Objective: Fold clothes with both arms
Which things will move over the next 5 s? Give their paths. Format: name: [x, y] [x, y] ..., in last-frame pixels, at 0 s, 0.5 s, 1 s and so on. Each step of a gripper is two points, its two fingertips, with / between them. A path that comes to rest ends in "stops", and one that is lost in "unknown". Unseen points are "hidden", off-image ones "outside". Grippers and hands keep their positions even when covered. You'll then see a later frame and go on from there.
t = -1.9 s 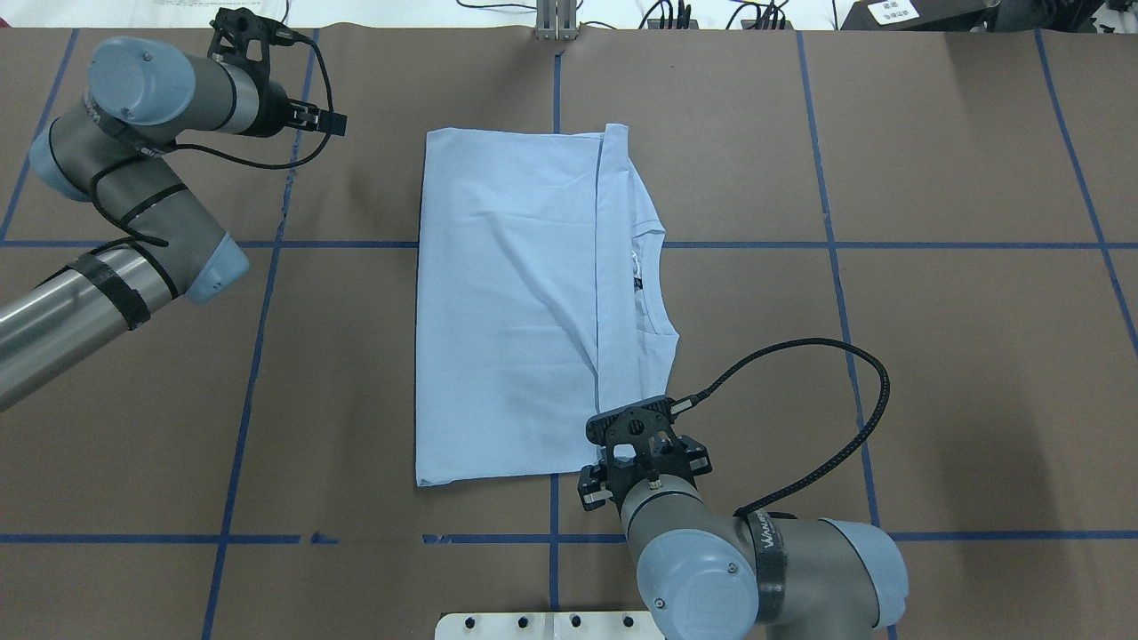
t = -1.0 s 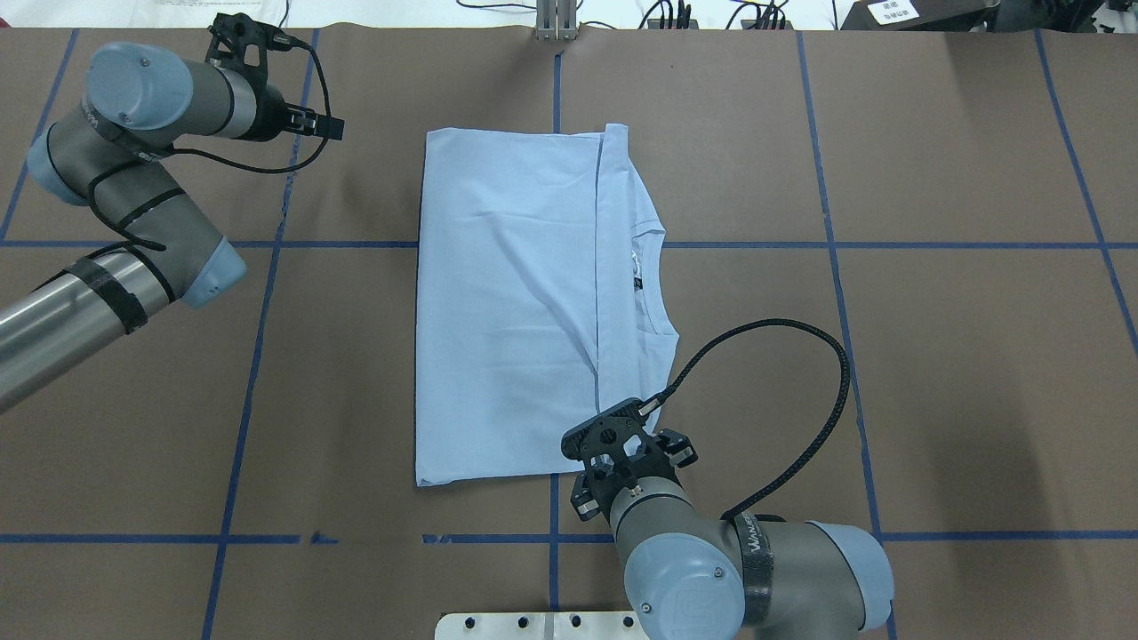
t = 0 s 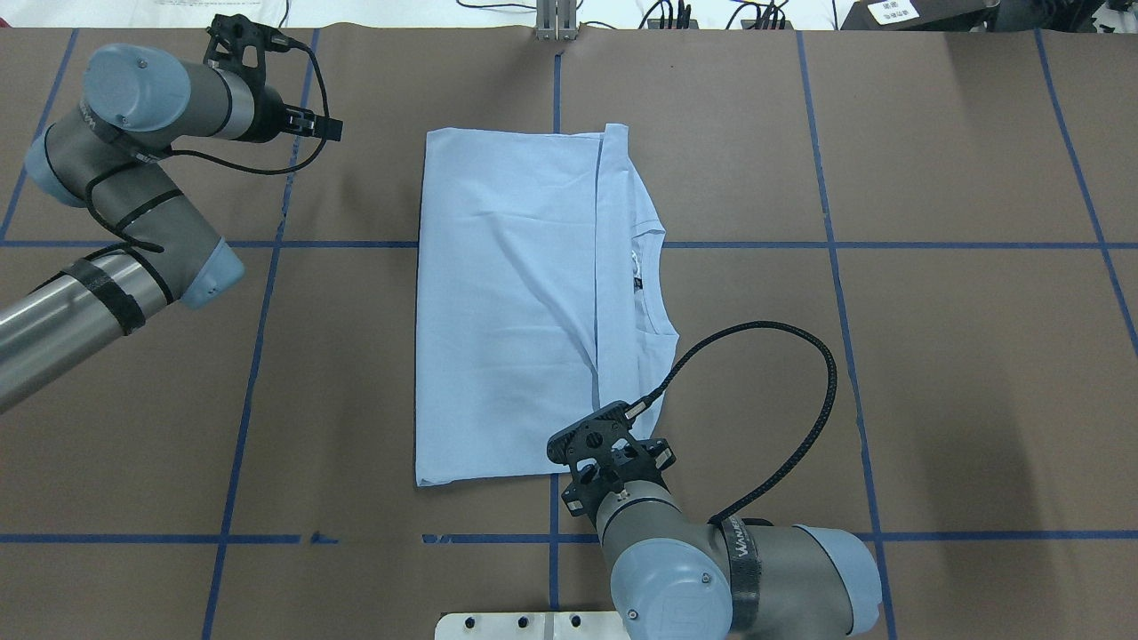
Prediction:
light blue shirt: [537, 302] [539, 303] [548, 308] [557, 313] [562, 316] stops
robot's right gripper: [605, 449]/[605, 449] [633, 432]/[633, 432] [715, 445]/[715, 445] [694, 464]/[725, 462] [637, 394]/[706, 387] [640, 362]/[688, 350] [646, 371]/[683, 361] [659, 367]/[663, 366] [664, 364]/[665, 364] [701, 368]/[702, 368] [685, 366]/[714, 364]

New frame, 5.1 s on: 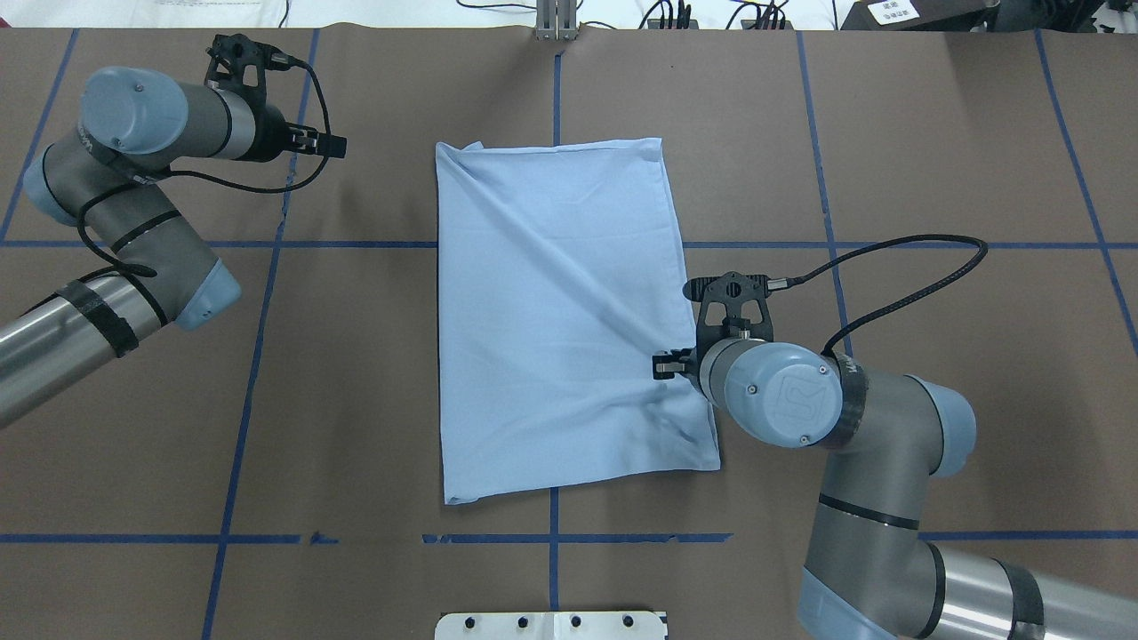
robot's left gripper: [289, 133]/[344, 147] [324, 183]/[378, 185] [385, 348]/[438, 340] [422, 448]/[471, 433] [443, 474]/[485, 457] [449, 480]/[488, 464] [459, 479]/[490, 466] [461, 479]/[489, 467] [475, 473]/[478, 472] stops
robot's right gripper: [676, 356]/[715, 354] [646, 292]/[711, 303] [657, 280]/[719, 306] [660, 279]/[721, 308] [661, 279]/[721, 309] [660, 279]/[720, 308] [659, 280]/[719, 309] [656, 287]/[716, 318] [640, 345]/[683, 380] [634, 414]/[677, 449] [639, 432]/[679, 466]

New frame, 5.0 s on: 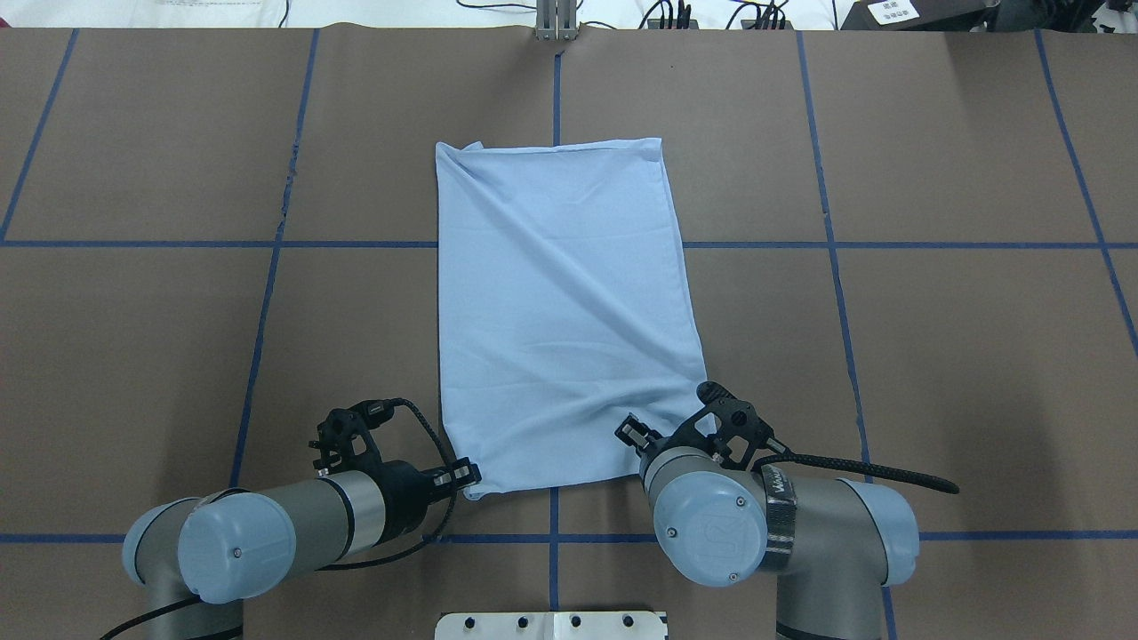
light blue shirt: [567, 316] [567, 316] [567, 316] [567, 316] [567, 316] [563, 334] [557, 372] [554, 380] [551, 364] [549, 355] [549, 350]
robot's left gripper: [476, 472]/[479, 471] [476, 472]/[478, 471] [474, 472]/[476, 471] [473, 472]/[476, 471] [473, 472]/[475, 471] [472, 469]/[475, 468] [436, 501]/[439, 500] [441, 493]/[445, 492] [453, 390]/[456, 389] [427, 311]/[430, 311] [443, 296]/[446, 295]
robot's right gripper: [638, 431]/[679, 466] [639, 434]/[679, 468] [636, 433]/[670, 463] [631, 432]/[664, 462] [638, 441]/[647, 450] [634, 433]/[637, 435] [659, 447]/[662, 450] [663, 445]/[666, 448] [633, 365]/[636, 368] [622, 324]/[625, 326] [620, 311]/[622, 313]

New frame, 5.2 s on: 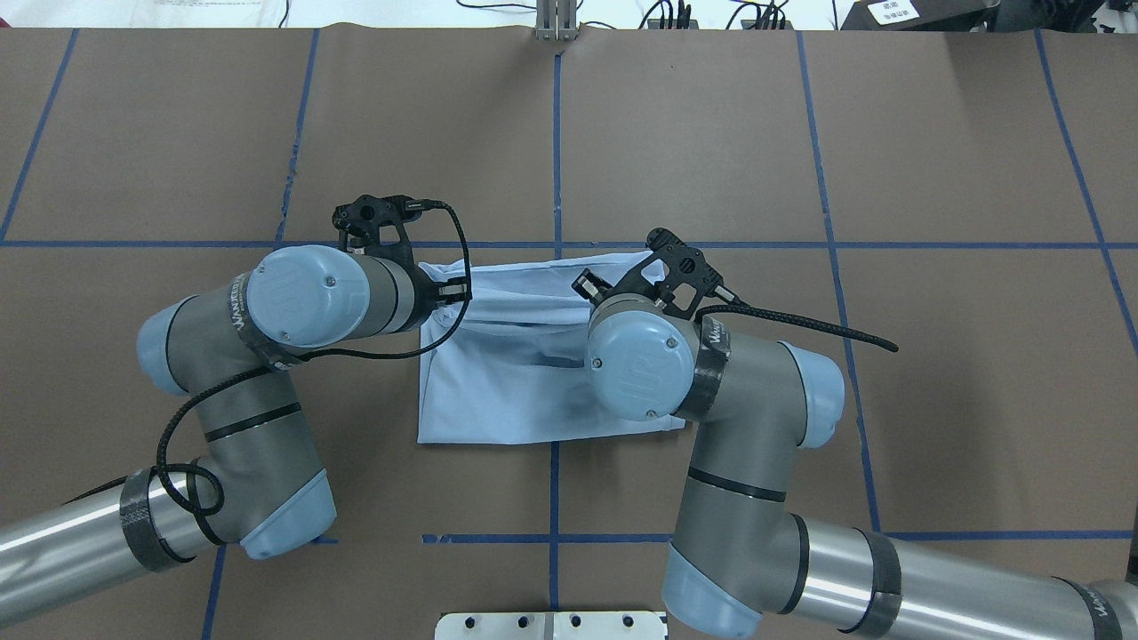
robot's left gripper: [442, 296]/[445, 295] [442, 294]/[445, 294] [442, 294]/[445, 294] [440, 295]/[443, 294] [418, 284]/[456, 282] [404, 279]/[469, 278] stops
robot's right gripper: [616, 300]/[619, 303] [610, 287]/[612, 289] [608, 283]/[611, 285] [613, 282]/[616, 284] [594, 263]/[643, 286] [569, 310]/[634, 323] [573, 321]/[638, 321] [586, 295]/[649, 293] [623, 229]/[684, 225] [615, 155]/[679, 157] [609, 220]/[672, 218]

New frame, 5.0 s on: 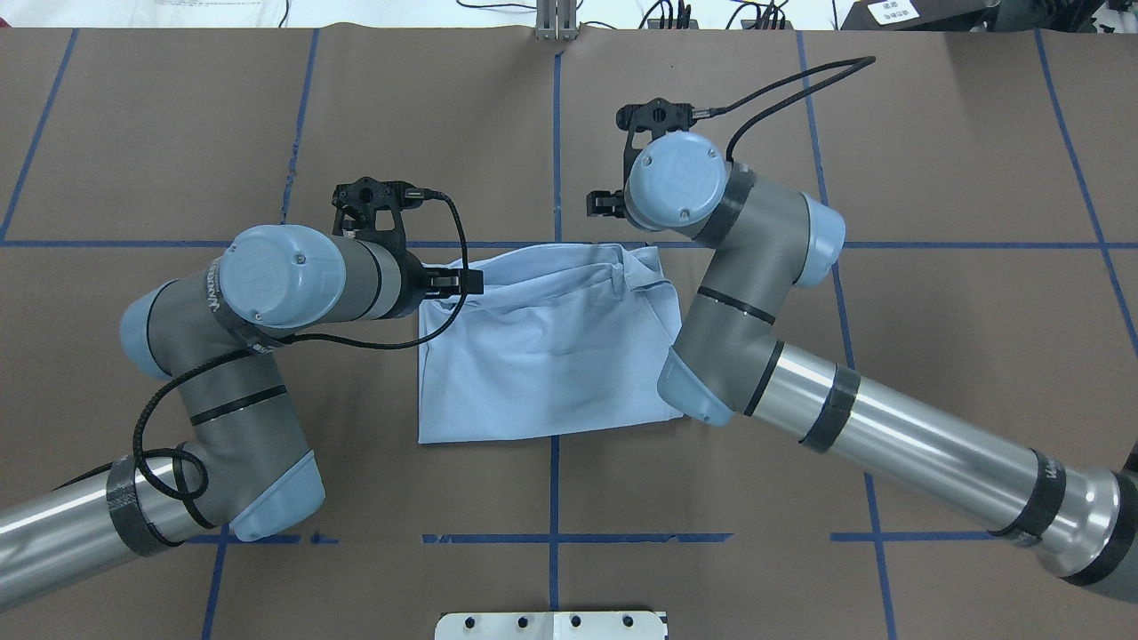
robot's left gripper: [407, 285]/[472, 284] [407, 284]/[471, 283] [407, 285]/[471, 283] [407, 285]/[472, 283] [409, 284]/[473, 282] [410, 284]/[474, 282] [412, 292]/[476, 290] [413, 313]/[475, 313] [414, 305]/[475, 305] [382, 251]/[442, 250] [366, 202]/[426, 205]
robot's right gripper: [609, 214]/[672, 213] [614, 251]/[671, 247] [609, 273]/[652, 267] [624, 276]/[661, 266] [634, 276]/[663, 265] [662, 237]/[684, 227] [665, 193]/[689, 184] [655, 187]/[687, 180] [646, 187]/[697, 177] [642, 188]/[706, 175] [626, 200]/[691, 194]

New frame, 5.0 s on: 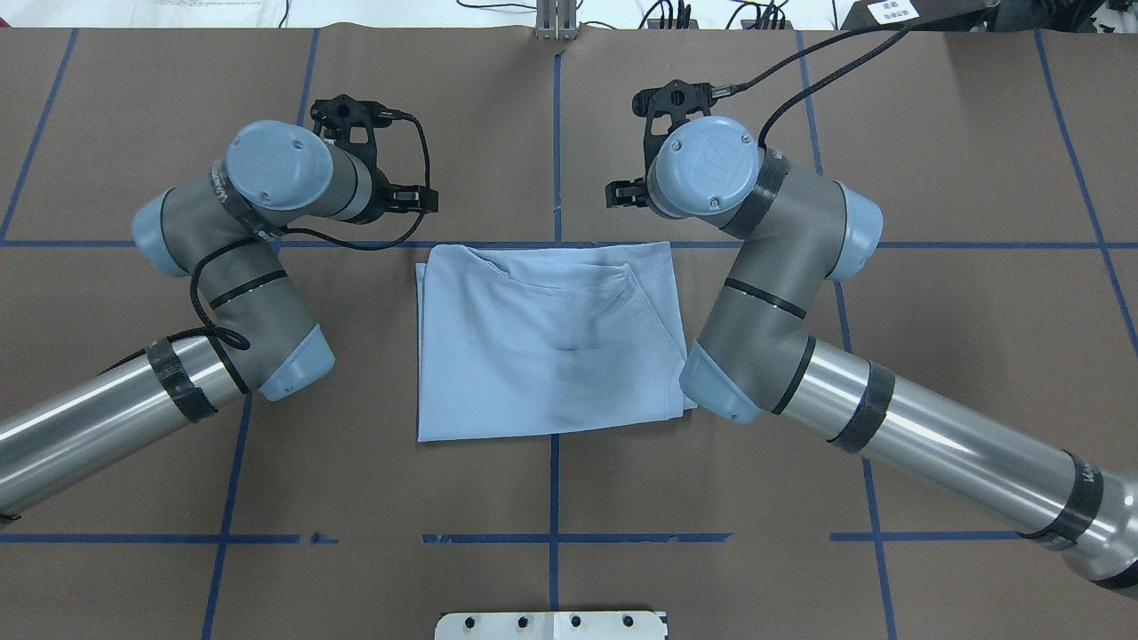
light blue shirt: [553, 341] [553, 341] [553, 341] [553, 341] [555, 339] [561, 332] [567, 326] stops
robot's left gripper: [365, 204]/[425, 206] [367, 196]/[426, 201] [366, 196]/[426, 201] [365, 197]/[425, 202] [365, 198]/[424, 202] [366, 197]/[426, 201] [366, 197]/[426, 201] [367, 196]/[427, 200] [347, 204]/[408, 210] [222, 174]/[287, 198] outside/[23, 144]
robot's right gripper: [630, 196]/[695, 189] [591, 251]/[650, 262] [599, 273]/[633, 281] [608, 269]/[636, 276] [621, 271]/[627, 272] [621, 261]/[623, 262] [643, 236]/[645, 236] [635, 223]/[653, 226] [635, 182]/[702, 184] [795, 139]/[872, 127] [1051, 132]/[1129, 106]

